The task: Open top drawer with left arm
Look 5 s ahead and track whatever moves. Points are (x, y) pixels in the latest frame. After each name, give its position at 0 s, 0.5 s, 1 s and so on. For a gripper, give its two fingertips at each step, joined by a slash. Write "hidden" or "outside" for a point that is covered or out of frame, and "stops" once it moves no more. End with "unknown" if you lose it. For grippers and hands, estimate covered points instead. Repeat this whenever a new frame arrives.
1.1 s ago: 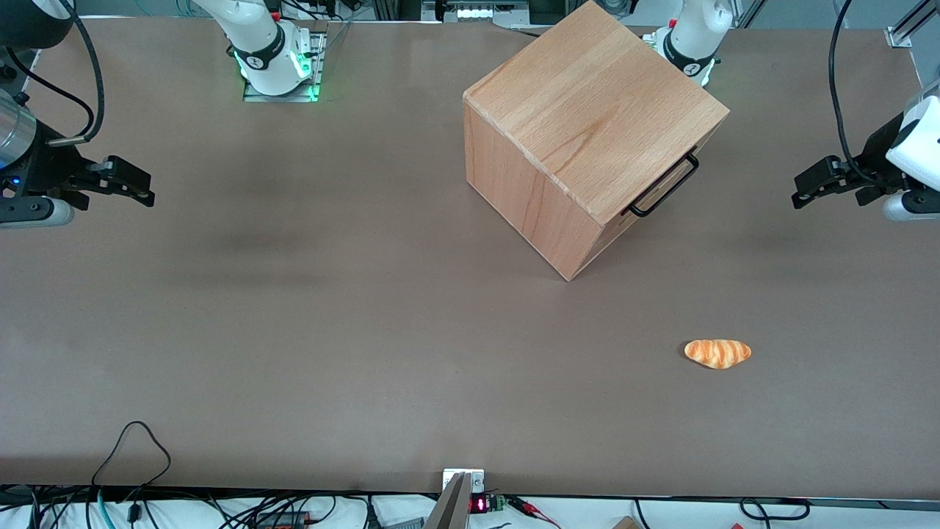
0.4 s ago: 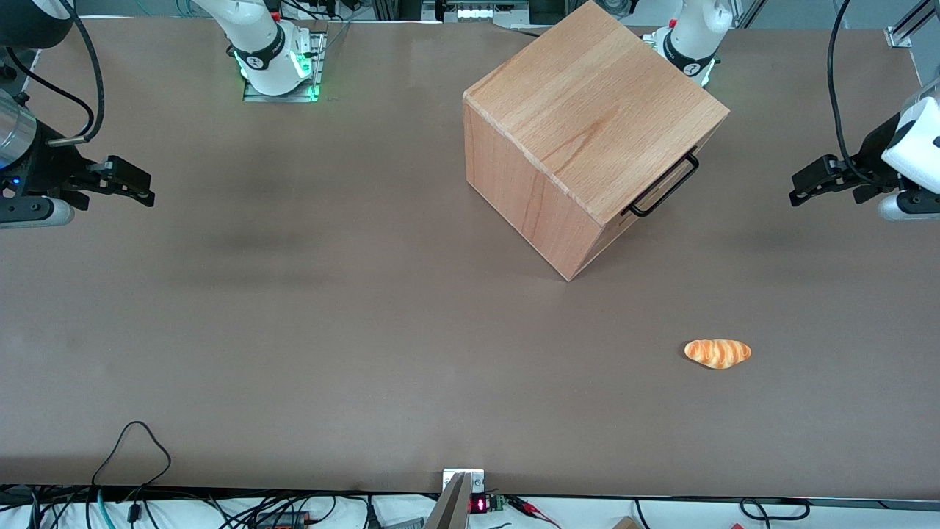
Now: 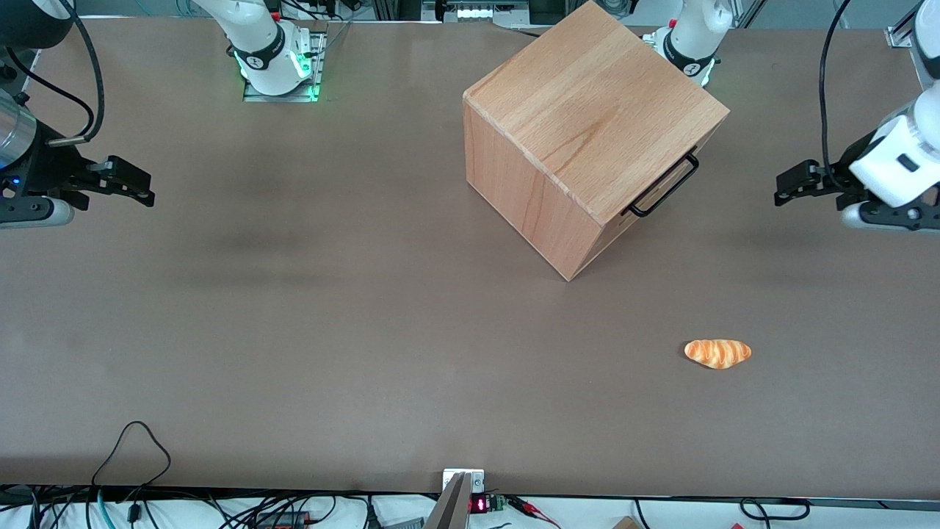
wooden top drawer with black handle: (599, 141) (599, 141) (599, 141) (599, 141) (599, 141) (599, 141) (599, 141) (602, 143) (610, 150) (639, 173) (668, 199)
gripper: (779, 199)/(836, 203) (750, 191)/(801, 205) (706, 181)/(748, 202) (683, 187)/(719, 212) (669, 181)/(703, 209) (665, 187)/(698, 216) (664, 189)/(695, 219) (661, 193)/(691, 224) (668, 203)/(699, 234) (701, 232)/(738, 259) (733, 259)/(776, 282)

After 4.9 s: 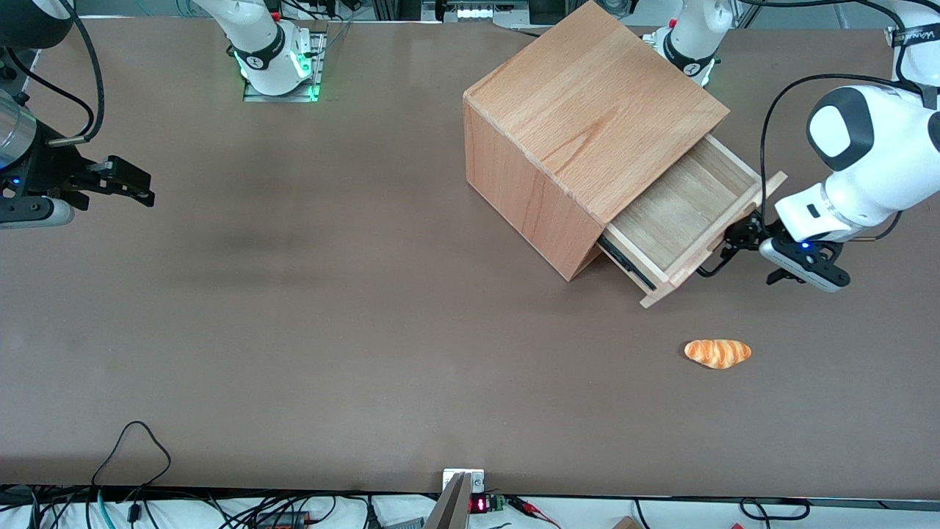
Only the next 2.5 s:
wooden top drawer with black handle: (664, 195) (679, 207) stops
gripper: (725, 253)/(767, 277) (749, 268)/(794, 290) (751, 267)/(796, 290) (767, 243)/(811, 269) (792, 214)/(842, 237) (824, 182)/(881, 191)

